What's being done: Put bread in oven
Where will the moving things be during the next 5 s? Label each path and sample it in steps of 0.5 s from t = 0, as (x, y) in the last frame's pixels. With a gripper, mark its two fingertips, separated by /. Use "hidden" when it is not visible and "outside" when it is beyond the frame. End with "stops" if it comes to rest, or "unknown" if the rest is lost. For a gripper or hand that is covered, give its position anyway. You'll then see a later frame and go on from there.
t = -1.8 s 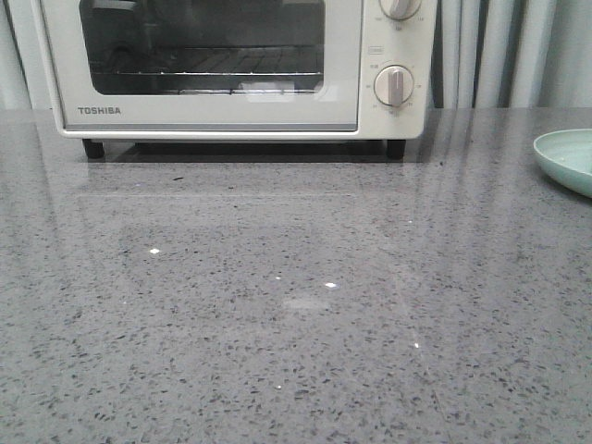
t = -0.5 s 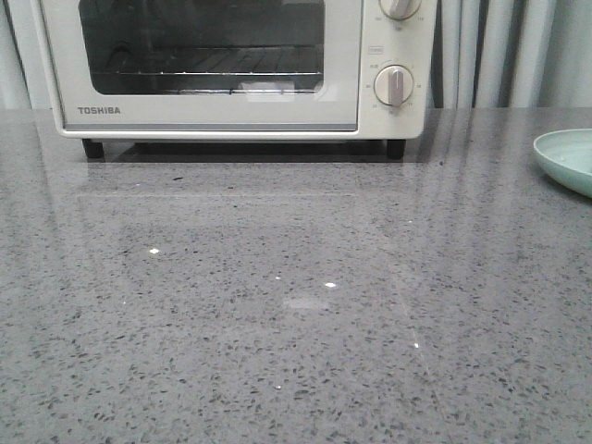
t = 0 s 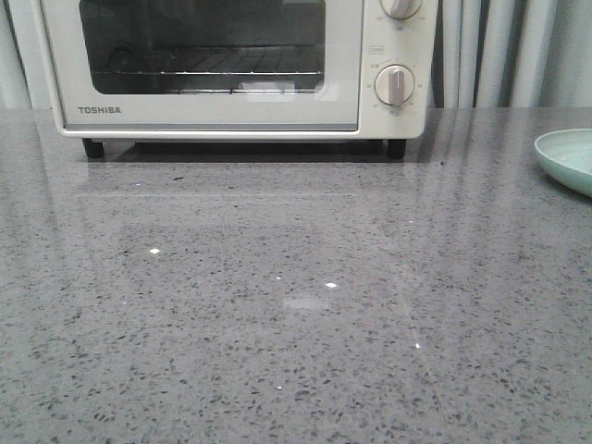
toaster oven door with glass window: (204, 59) (204, 59) (204, 59) (204, 59) (204, 59) (204, 59) (203, 60) (198, 71) (193, 119) (188, 166) (188, 166)

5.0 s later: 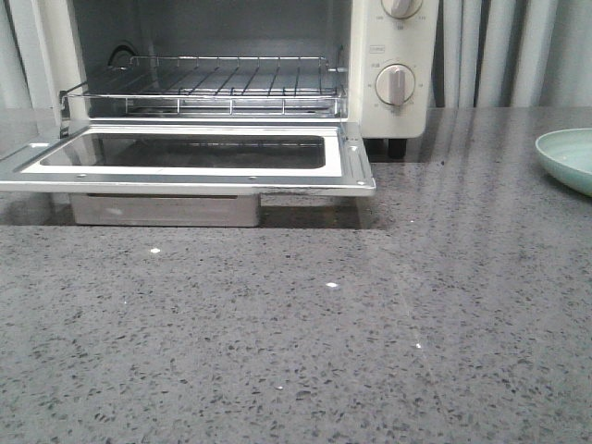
golden croissant bread: hidden hidden hidden hidden (583, 61) (496, 41) (388, 17) (271, 14) (242, 36) (240, 54) (250, 64)
black robot gripper: outside outside outside (579, 76)/(590, 70) outside outside outside outside (228, 20)/(240, 13) (227, 44)/(242, 33) (213, 54)/(242, 28)

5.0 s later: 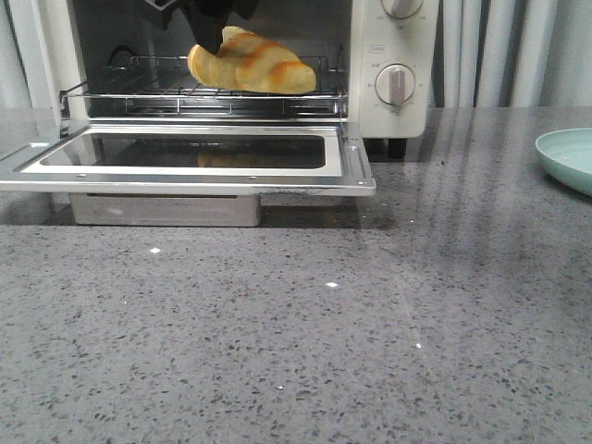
black robot gripper: (213, 54)/(242, 28) (179, 40)/(213, 4) outside outside outside outside outside outside outside outside outside

